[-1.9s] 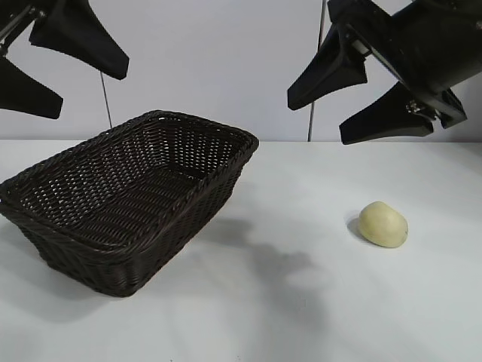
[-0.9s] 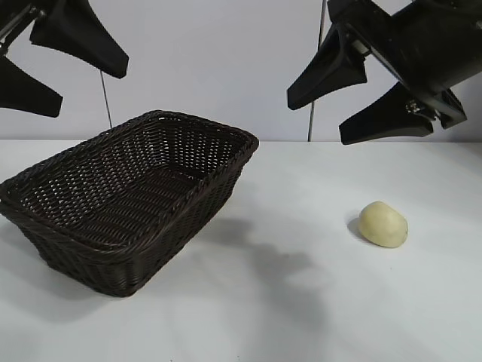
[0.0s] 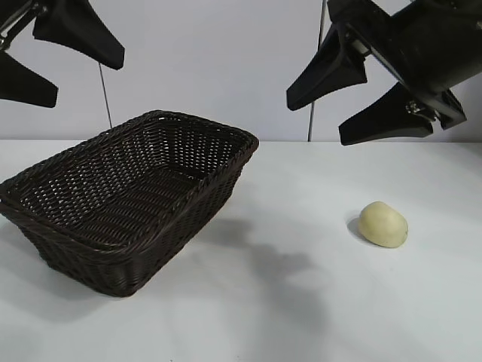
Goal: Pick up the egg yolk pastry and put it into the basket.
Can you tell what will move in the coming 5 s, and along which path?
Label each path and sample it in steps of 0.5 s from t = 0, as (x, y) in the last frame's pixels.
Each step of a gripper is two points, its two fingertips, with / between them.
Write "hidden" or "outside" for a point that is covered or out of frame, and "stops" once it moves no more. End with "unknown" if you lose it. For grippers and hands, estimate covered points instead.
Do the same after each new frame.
dark brown wicker basket: (130, 200) (130, 200) (130, 200) (130, 200) (130, 200) (130, 200) (156, 198) (159, 161) (176, 176) (200, 212) (196, 211)
robot's left gripper: (72, 97)/(114, 78) (46, 141)/(98, 99) outside/(43, 131) outside/(34, 162) (21, 250)/(77, 206) (46, 280)/(88, 247) (72, 252)/(79, 245) (59, 193)/(67, 189) (71, 177)/(78, 175) (101, 210)/(108, 208) (98, 209)/(105, 207)

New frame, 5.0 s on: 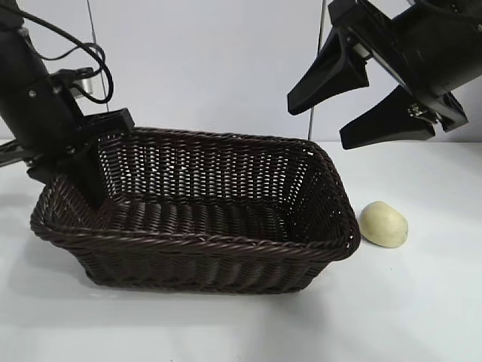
dark brown wicker basket: (196, 211) (198, 225) stops
robot's left gripper: (99, 211)/(106, 210) (98, 228)/(111, 225) (76, 183)/(121, 172) (66, 135)/(110, 127) (27, 117)/(71, 120) outside outside outside outside stops

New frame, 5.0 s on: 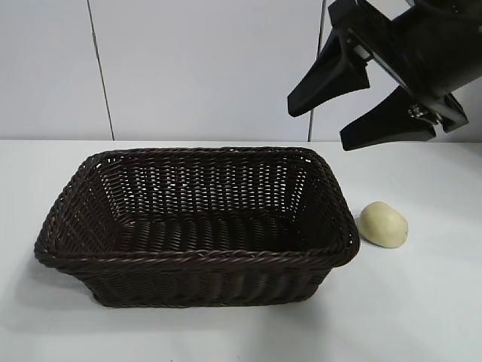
pale yellow egg yolk pastry: (383, 225) (383, 225) (383, 225) (383, 225) (383, 225) (382, 227) (387, 187) (393, 121) (277, 85) (173, 107) (184, 209)
robot's right gripper: (298, 120)/(332, 142) (299, 111)/(332, 133) (369, 111)/(411, 119) (416, 148)/(458, 155) (393, 173)/(432, 183) (372, 229)/(406, 241) (388, 209)/(392, 210) (406, 104)/(410, 106) (278, 88)/(281, 90) (172, 109)/(176, 111) (183, 219)/(190, 220)

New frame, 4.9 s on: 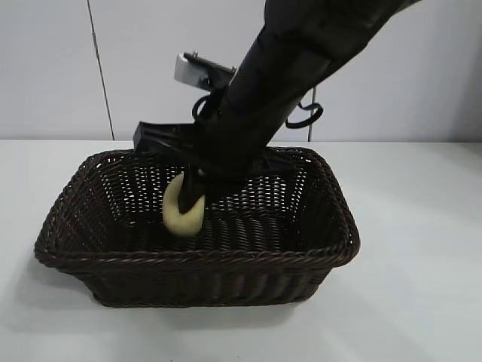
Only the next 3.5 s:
pale yellow egg yolk pastry: (184, 205) (182, 227) (182, 232) stops
robot's right gripper: (183, 208)/(187, 209) (158, 200)/(202, 206) (220, 128)/(262, 132) (352, 119)/(394, 120) (444, 116)/outside outside outside outside

